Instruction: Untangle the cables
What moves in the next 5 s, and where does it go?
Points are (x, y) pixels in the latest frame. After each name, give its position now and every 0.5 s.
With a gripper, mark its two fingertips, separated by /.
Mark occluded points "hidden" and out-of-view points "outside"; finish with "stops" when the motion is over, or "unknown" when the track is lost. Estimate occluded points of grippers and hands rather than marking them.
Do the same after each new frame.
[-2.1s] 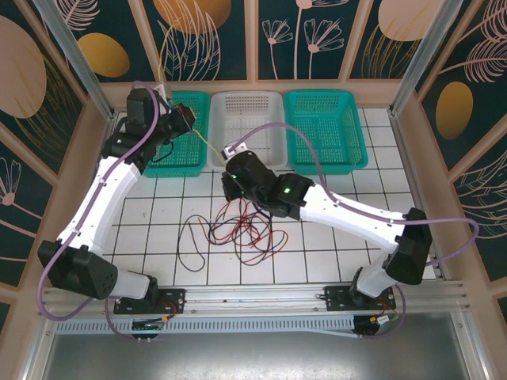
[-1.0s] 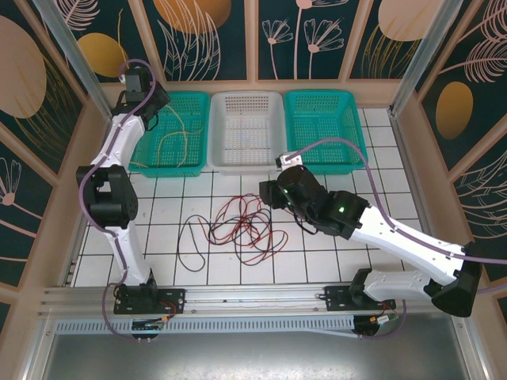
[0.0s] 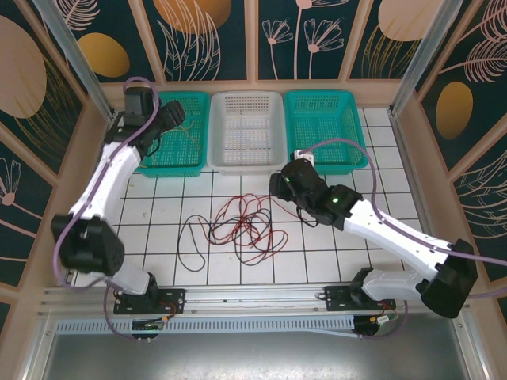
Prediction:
red cable: (246, 212) (246, 212) (252, 200) (258, 188) (261, 180) (256, 185) (252, 191) (249, 194) (248, 193) (248, 192) (246, 166)
short black cable: (240, 227) (240, 227) (246, 224) (252, 220) (258, 216) (262, 213) (266, 210) (269, 208) (269, 207) (269, 207) (272, 179)
red cable: (250, 234) (250, 234) (254, 229) (258, 225) (262, 222) (262, 221) (263, 220) (264, 220) (264, 220) (264, 220) (268, 217)
black cable: (256, 237) (256, 237) (258, 234) (259, 230) (261, 226) stops
red cable: (253, 234) (253, 234) (254, 229) (254, 224) (255, 220) stops
robot's left gripper: (156, 120)/(176, 111) (191, 181)/(207, 176) (205, 190)/(216, 186) (219, 174)/(230, 170) (247, 178)/(254, 178) (250, 172)/(251, 172) (235, 184)/(235, 184) (239, 177)/(239, 177) (240, 177)/(240, 177) (239, 177)/(239, 177) (220, 153)/(220, 153)
robot's right gripper: (275, 180)/(290, 181) (259, 200)/(272, 205) (263, 198)/(263, 198) (277, 178)/(277, 178) (276, 167)/(276, 167) (283, 167)/(283, 167) (323, 163)/(334, 167) (256, 185)/(271, 186) (256, 167)/(263, 171) (270, 166)/(270, 167) (302, 188)/(302, 188)

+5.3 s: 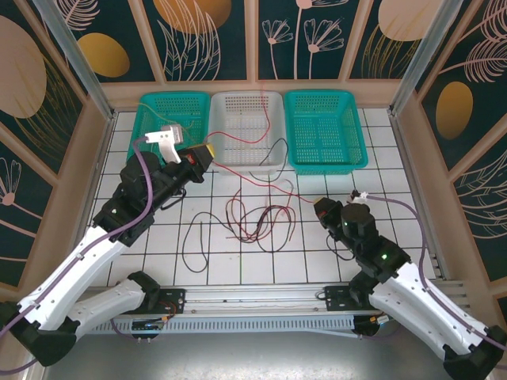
red cable: (245, 150) (239, 133) (233, 122) (228, 116) (226, 115) (222, 107) (221, 103) (236, 121) (250, 138) (253, 142) (253, 142)
short black cable: (273, 162) (276, 162) (276, 162) (276, 162) (277, 161) (279, 154) (286, 148) (309, 148) (333, 149) (333, 146) (325, 145)
robot's left gripper: (209, 145)/(209, 145) (206, 131)/(206, 131) (201, 102)/(201, 102) (198, 90)/(198, 89) (197, 97)/(198, 97) (200, 103)/(200, 103) (189, 90)/(189, 90) (206, 93)/(206, 93) (225, 122)/(237, 105) (206, 119)/(227, 108) (185, 167)/(208, 160)
robot's right gripper: (316, 202)/(316, 202) (324, 202)/(333, 212) (297, 196)/(312, 201) (279, 181)/(291, 184) (275, 177)/(285, 179) (279, 173)/(279, 173) (290, 153)/(290, 153) (320, 157)/(320, 157) (332, 159)/(332, 159) (335, 137)/(335, 137) (328, 117)/(340, 123)

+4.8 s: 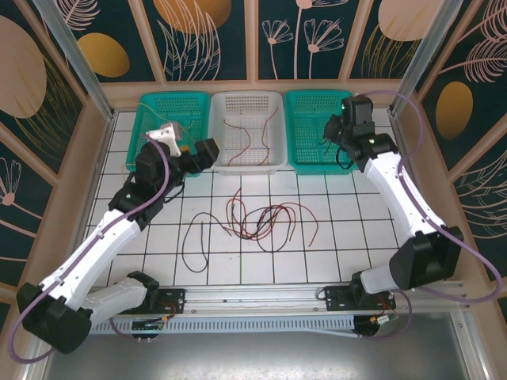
long black cable: (203, 238) (203, 238) (203, 238) (203, 238) (203, 238) (208, 224) (229, 171) (250, 155) (257, 151) (278, 125) (282, 123)
robot's left gripper: (188, 147)/(213, 141) (189, 174)/(209, 169) (199, 198)/(213, 195) (195, 227)/(207, 224) (197, 236)/(204, 235) (203, 224)/(203, 224) (223, 134)/(223, 134) (246, 109)/(246, 109) (251, 108)/(251, 108) (253, 135)/(262, 137) (267, 135)/(271, 142)
robot's right gripper: (331, 126)/(335, 128) (312, 138)/(325, 142) (268, 212)/(281, 215) (253, 203)/(267, 204) (257, 198)/(269, 199) (258, 188)/(271, 189) (249, 169)/(267, 165) (254, 147)/(272, 142) (257, 141)/(257, 141) (279, 115)/(279, 115) (279, 106)/(280, 106)

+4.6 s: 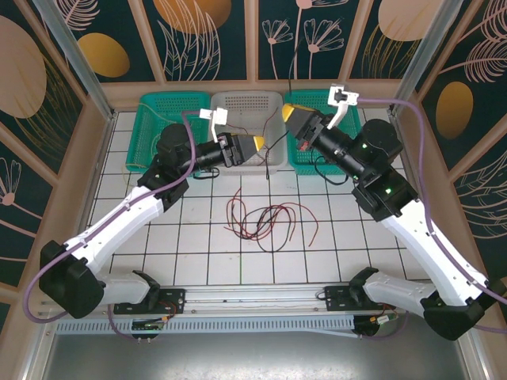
long black cable: (284, 119) (282, 124) (285, 124) (304, 114) (326, 111) (315, 144) stops
red cable: (276, 220) (276, 220) (276, 220) (276, 220) (276, 220) (276, 220) (276, 220) (274, 219) (267, 215) (264, 209) (263, 208)
black cable: (260, 225) (260, 225) (260, 225) (260, 225) (260, 225) (260, 225) (260, 225) (260, 225) (259, 223) (255, 213) (253, 208)
robot's left gripper: (255, 137)/(262, 139) (274, 142)/(277, 149) (295, 161)/(295, 161) (267, 151)/(283, 154) (229, 174)/(249, 174) (235, 202)/(251, 203) (246, 209)/(261, 211) (260, 217)/(270, 219) (251, 204)/(251, 204) (241, 185)/(241, 185) (236, 187)/(236, 187)
robot's right gripper: (284, 108)/(284, 108) (280, 105)/(280, 105) (279, 102)/(279, 102) (312, 73)/(312, 74) (342, 68)/(342, 68) (332, 90)/(342, 98) (303, 125)/(317, 129) (304, 199)/(318, 203) (307, 211)/(320, 215) (289, 215)/(301, 217) (267, 214)/(274, 215)

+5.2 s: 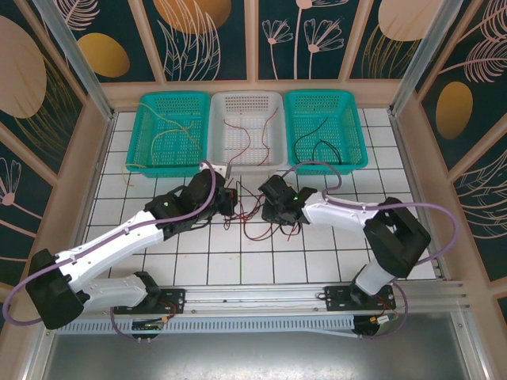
red cable: (262, 208) (262, 208) (262, 207) (264, 205) (265, 203) (267, 202) (272, 183) (292, 159) (293, 144) (283, 137) (253, 139)
robot's left gripper: (234, 194)/(234, 194) (230, 196)/(239, 197) (229, 190)/(242, 191) (233, 187)/(244, 189) (237, 186)/(248, 187) (238, 182)/(250, 183) (245, 167)/(260, 170) (253, 152)/(274, 160) (267, 148)/(283, 156) (261, 137)/(261, 138) (242, 137)/(243, 137)
robot's right gripper: (268, 214)/(275, 216) (270, 218)/(275, 219) (277, 214)/(285, 216) (304, 207)/(310, 209) (299, 216)/(306, 218) (302, 218)/(302, 218) (302, 181)/(302, 181) (314, 151)/(314, 151) (309, 143)/(309, 143) (314, 151)/(314, 151) (327, 153)/(350, 153)

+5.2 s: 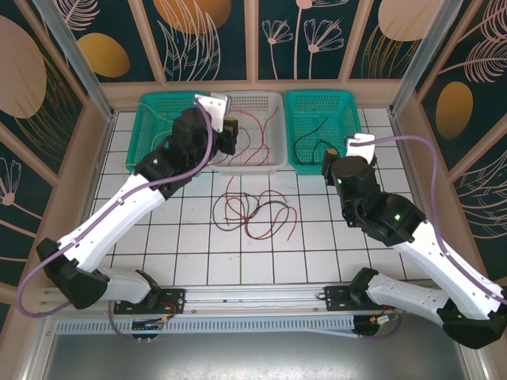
red cable: (242, 135) (249, 102) (246, 122) (242, 134) stops
black cable: (249, 214) (249, 214) (249, 214) (249, 214) (248, 217) (247, 222) (246, 227) stops
red cable: (257, 212) (257, 212) (257, 212) (257, 212) (256, 216) (254, 222) stops
robot's left gripper: (233, 121)/(234, 121) (244, 76)/(245, 76) (236, 100)/(252, 90) (219, 112)/(234, 105) (197, 155)/(212, 152) (199, 171)/(212, 167) (202, 173)/(215, 170) (203, 174)/(216, 171) stops
robot's right gripper: (333, 151)/(356, 153) (318, 156)/(339, 157) (308, 166)/(328, 167) (284, 181)/(301, 182) (263, 196)/(277, 199) (256, 211)/(262, 211) (257, 227)/(263, 226) (270, 201)/(278, 203) (279, 203)/(287, 205) stops

